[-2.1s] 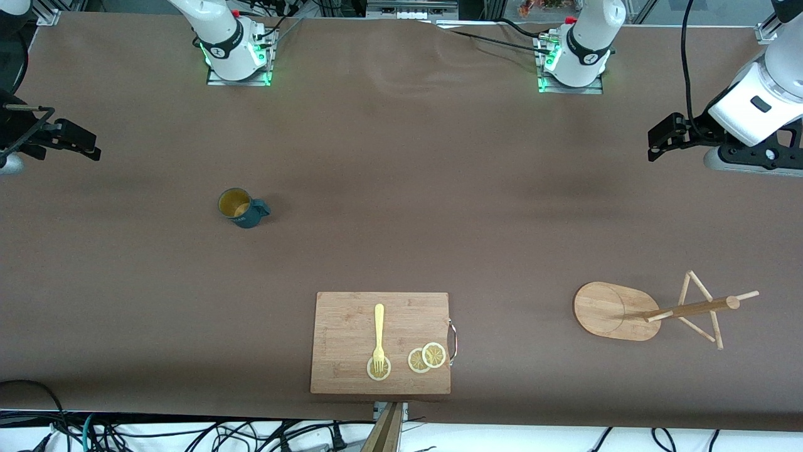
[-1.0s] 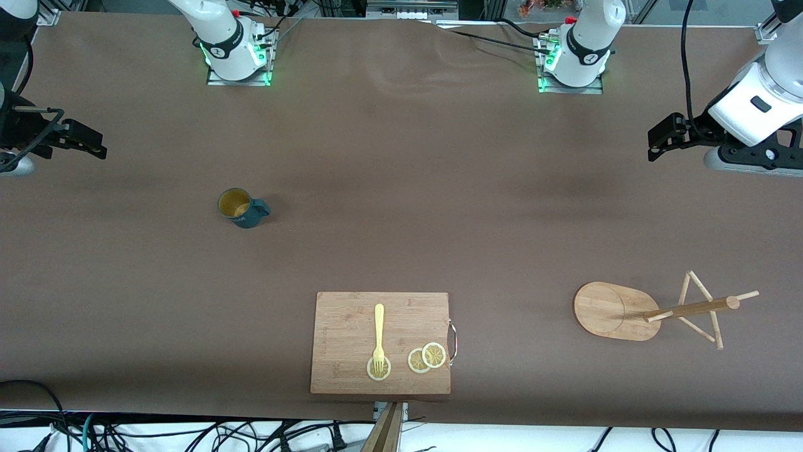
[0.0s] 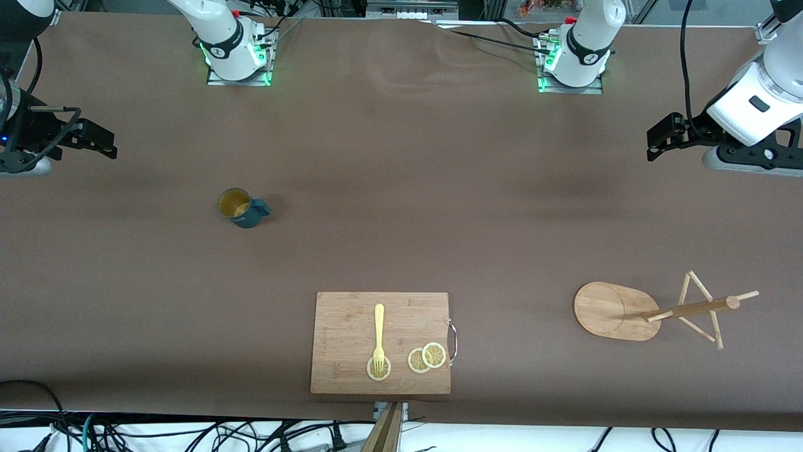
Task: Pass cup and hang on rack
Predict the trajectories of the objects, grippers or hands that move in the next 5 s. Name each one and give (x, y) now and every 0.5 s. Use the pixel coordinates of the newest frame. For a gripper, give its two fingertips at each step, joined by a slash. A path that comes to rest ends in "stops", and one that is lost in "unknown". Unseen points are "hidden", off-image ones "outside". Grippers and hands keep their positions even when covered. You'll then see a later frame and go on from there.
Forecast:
teal mug with yellow interior: (243, 208) (243, 208) (243, 208) (243, 208) (243, 208) (243, 208) (246, 209) (267, 212) (289, 216) (336, 217) (425, 214)
robot's right gripper: (62, 155)/(112, 154) (64, 155)/(114, 154) (67, 153)/(117, 152) (106, 160)/(151, 158) (174, 195)/(212, 195) (196, 195)/(228, 198) (208, 199)/(226, 202) (217, 204)/(218, 204) (218, 203)/(220, 203) (315, 218)/(317, 218) (408, 208)/(409, 208)

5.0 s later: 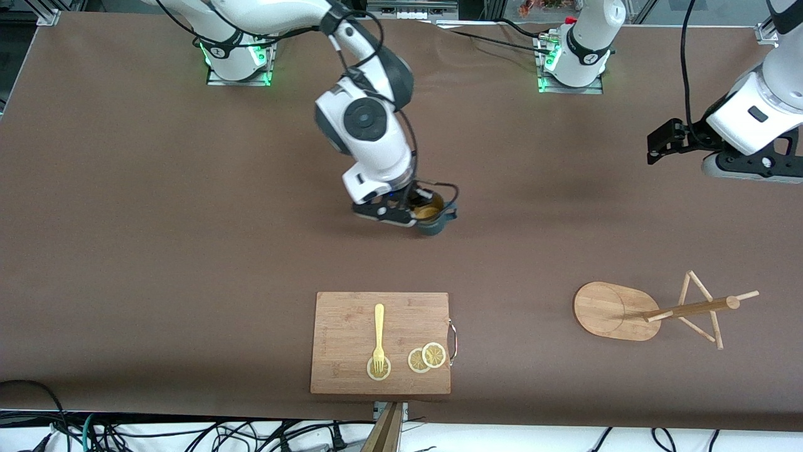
teal mug with yellow interior: (430, 213) (463, 201) stops
robot's left gripper: (652, 159)/(703, 163) (657, 161)/(707, 165) (640, 167)/(688, 171) (620, 182)/(663, 186) (601, 192)/(640, 195) (590, 194)/(626, 201) (591, 190)/(620, 206) (586, 192)/(604, 216) (575, 180)/(584, 211) (557, 173)/(558, 205) (526, 171)/(525, 201)
robot's right gripper: (411, 207)/(413, 207) (444, 193)/(445, 193) (448, 189)/(450, 189) (449, 189)/(451, 190) (447, 190)/(451, 191) (425, 189)/(454, 193) (318, 191)/(360, 200) (170, 165)/(222, 172) (106, 164)/(156, 166) (85, 170)/(131, 165) (81, 154)/(128, 149)

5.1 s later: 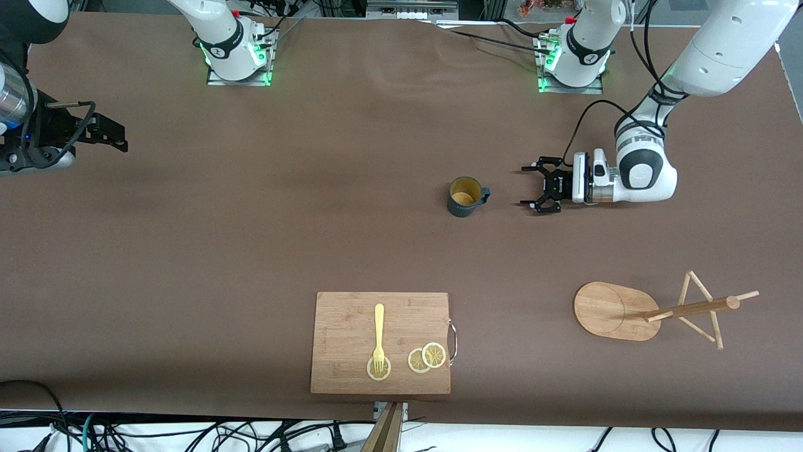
teal mug with yellow interior: (465, 197) (465, 197) (465, 197) (464, 196) (463, 196) (481, 206) (537, 213) (581, 205) (601, 198) (623, 203) (645, 208)
robot's left gripper: (521, 171)/(519, 202) (496, 171)/(495, 203) (487, 177)/(488, 208) (479, 181)/(479, 207) (476, 189)/(477, 202) (485, 199)/(486, 206) (556, 212)/(558, 219) (596, 193)/(598, 200) (616, 176)/(615, 183) (649, 169)/(645, 175) (670, 183)/(664, 185)
robot's right gripper: (75, 153)/(123, 148) (48, 159)/(102, 155) (52, 157)/(105, 153) (68, 151)/(120, 145) (71, 152)/(124, 145) (71, 150)/(123, 144) (71, 149)/(123, 143) (72, 148)/(124, 141) (72, 147)/(124, 141) (70, 147)/(122, 141) (64, 146)/(115, 141)

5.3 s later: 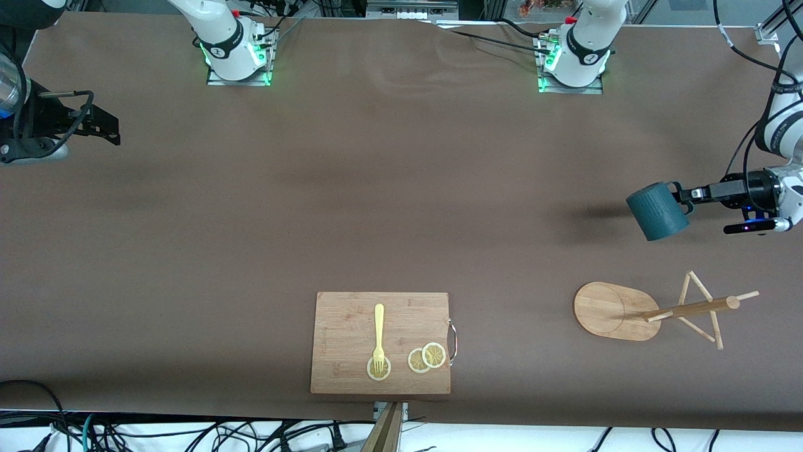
teal mug with yellow interior: (659, 211) (670, 237) (669, 249) (674, 248) (682, 247) (686, 256) (684, 265) (682, 274) (681, 281) stops
robot's left gripper: (678, 196)/(671, 198) (690, 223)/(682, 224) (689, 234)/(681, 234) (692, 232)/(684, 232) (702, 230)/(693, 231) (705, 239)/(696, 240) (704, 246)/(695, 247) (705, 255)/(696, 256) (698, 264)/(689, 265) (719, 263)/(687, 265) (734, 234)/(707, 247)

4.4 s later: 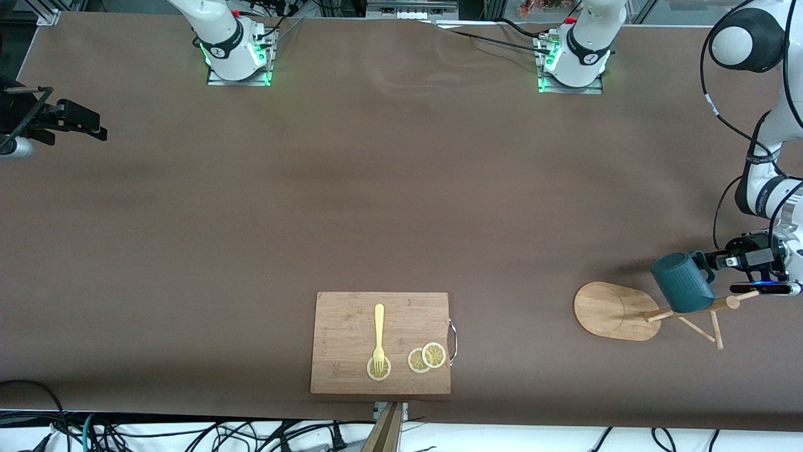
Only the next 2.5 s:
robot's left gripper: (713, 263)/(687, 265) (733, 241)/(702, 252) (754, 207)/(741, 226) (745, 157)/(763, 184) (688, 115)/(730, 129) (670, 132)/(719, 136)

